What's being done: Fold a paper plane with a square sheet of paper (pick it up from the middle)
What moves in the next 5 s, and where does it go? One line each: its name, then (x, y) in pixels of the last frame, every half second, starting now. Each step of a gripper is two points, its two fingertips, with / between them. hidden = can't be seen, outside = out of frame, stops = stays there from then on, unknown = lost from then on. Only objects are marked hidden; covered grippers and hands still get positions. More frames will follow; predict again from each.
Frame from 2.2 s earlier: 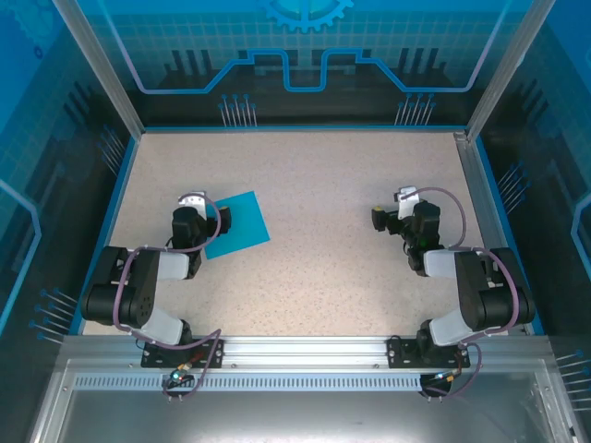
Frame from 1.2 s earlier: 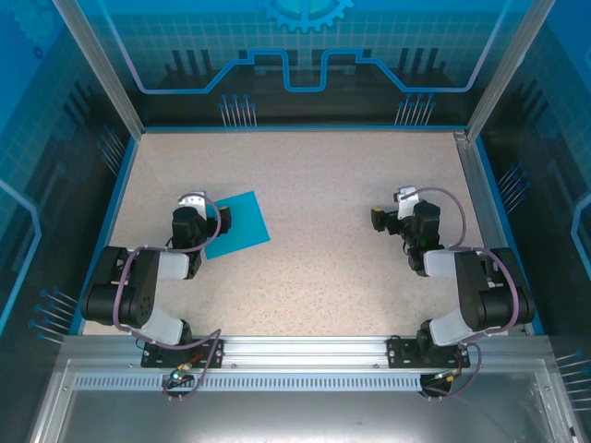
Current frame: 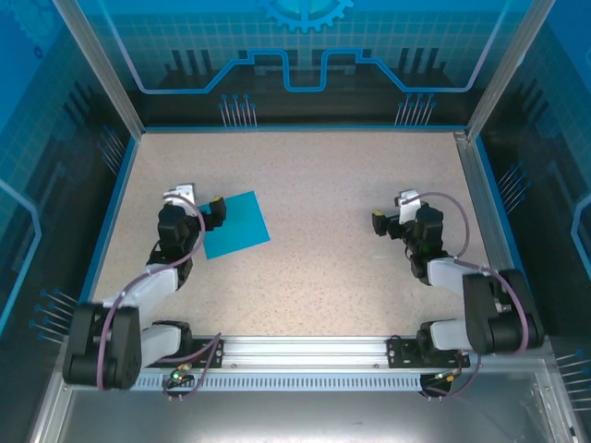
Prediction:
blue square paper sheet: (232, 224) (232, 224) (232, 224) (232, 224) (236, 224) (264, 231) (296, 242) (300, 247) (302, 250) (311, 251) (315, 252)
robot's left gripper: (184, 200)/(216, 198) (181, 198)/(210, 187) (203, 202)/(228, 188) (224, 212)/(250, 199) (228, 231)/(255, 220) (263, 239)/(290, 235) (297, 258)/(325, 262) (252, 249)/(282, 244) (233, 253)/(262, 246) (230, 250)/(259, 244) (227, 250)/(257, 246)
robot's right gripper: (378, 211)/(409, 204) (385, 177)/(416, 179) (372, 217)/(393, 228) (337, 235)/(361, 239) (327, 239)/(355, 242) (353, 241)/(381, 250) (358, 244)/(386, 253) (327, 245)/(351, 247) (295, 251)/(316, 250) (310, 262)/(329, 259) (306, 251)/(331, 245)

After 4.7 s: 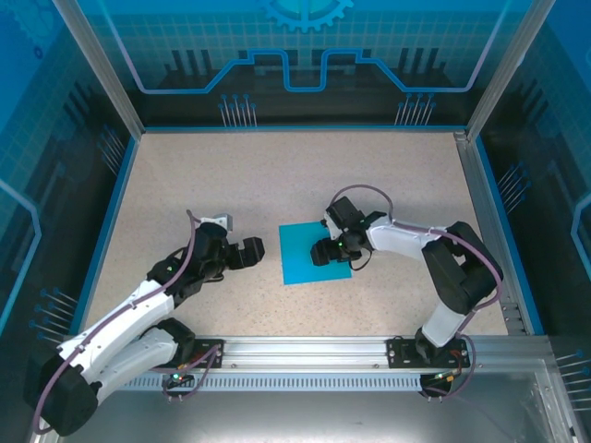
robot's right gripper: (317, 260)/(336, 257) (301, 253)/(331, 245) (298, 254)/(328, 247) (299, 257)/(328, 251) (301, 256)/(327, 251) (302, 255)/(325, 251) (298, 255)/(328, 250) (300, 256)/(325, 251) (297, 255)/(326, 249) (298, 251)/(329, 246) (299, 250)/(326, 246)

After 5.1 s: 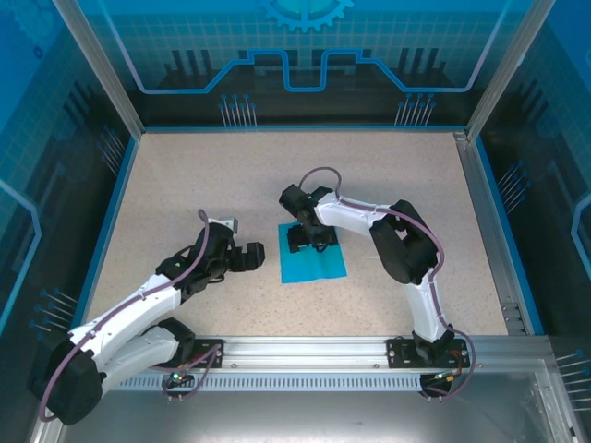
blue square paper sheet: (311, 250) (311, 249) (307, 253) (312, 262) (322, 263) (320, 262) (319, 260) (316, 256) (311, 251) (307, 246) (307, 246)
robot's left gripper: (228, 251)/(258, 250) (227, 253)/(257, 251) (226, 254)/(256, 252) (237, 257)/(265, 254) (251, 256)/(278, 249) (267, 252)/(295, 245) (269, 250)/(297, 244) (260, 236)/(290, 230) (257, 236)/(287, 230) (260, 240)/(289, 234) (264, 241)/(293, 236)
robot's right gripper: (299, 250)/(325, 245) (311, 247)/(321, 246) (295, 245)/(304, 246) (313, 256)/(327, 260) (326, 259)/(344, 263) (326, 256)/(344, 260) (322, 259)/(333, 263) (309, 237)/(316, 241) (301, 231)/(309, 236) (309, 242)/(324, 248) (313, 241)/(329, 248)

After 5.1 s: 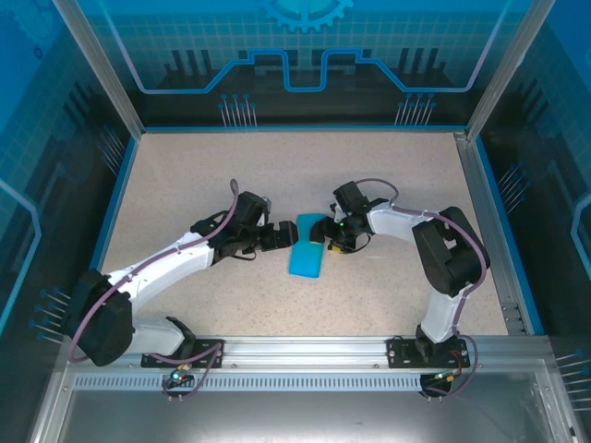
robot's left gripper: (265, 242)/(294, 236) (265, 243)/(294, 237) (270, 238)/(292, 233) (290, 231)/(290, 231) (300, 235)/(300, 235) (303, 239)/(303, 239) (302, 245)/(302, 245) stops
robot's right gripper: (313, 241)/(329, 248) (315, 243)/(332, 248) (315, 243)/(332, 248) (314, 243)/(333, 248) (315, 243)/(333, 249) (314, 244)/(333, 249) (314, 243)/(333, 249) (325, 219)/(354, 226) (345, 212)/(364, 226) (317, 234)/(325, 240) (310, 239)/(324, 247)

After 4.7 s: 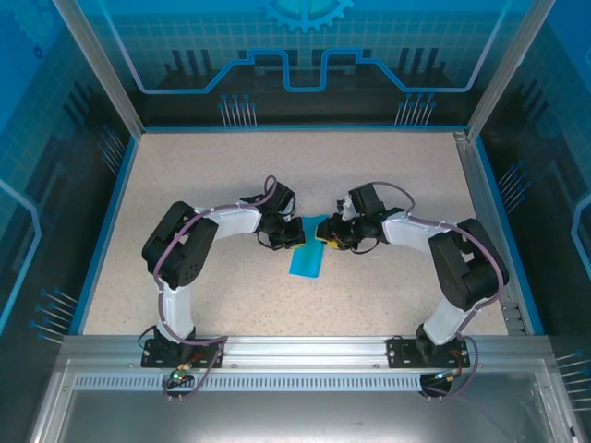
robot's right gripper: (316, 237)/(323, 241) (312, 238)/(322, 244) (315, 242)/(315, 242) (318, 249)/(318, 249) (320, 253)/(320, 253) (318, 256)/(318, 256) (319, 260)/(319, 260) (316, 268)/(316, 268) (315, 265)/(315, 265) (316, 273)/(316, 273) (317, 279)/(317, 279)

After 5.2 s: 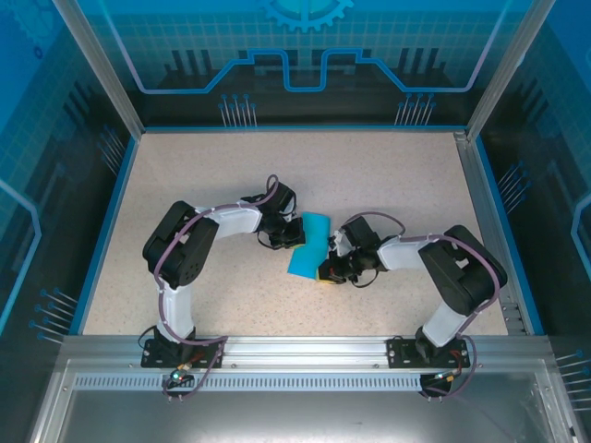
robot's right gripper: (318, 279)/(318, 279) (318, 247)/(318, 247) (321, 251)/(321, 251) (323, 242)/(323, 242) (323, 231)/(323, 231) (326, 233)/(326, 233) (326, 226)/(326, 226) (329, 223)/(329, 223) (329, 224)/(329, 224) (329, 222)/(329, 222) (335, 213)/(335, 213)

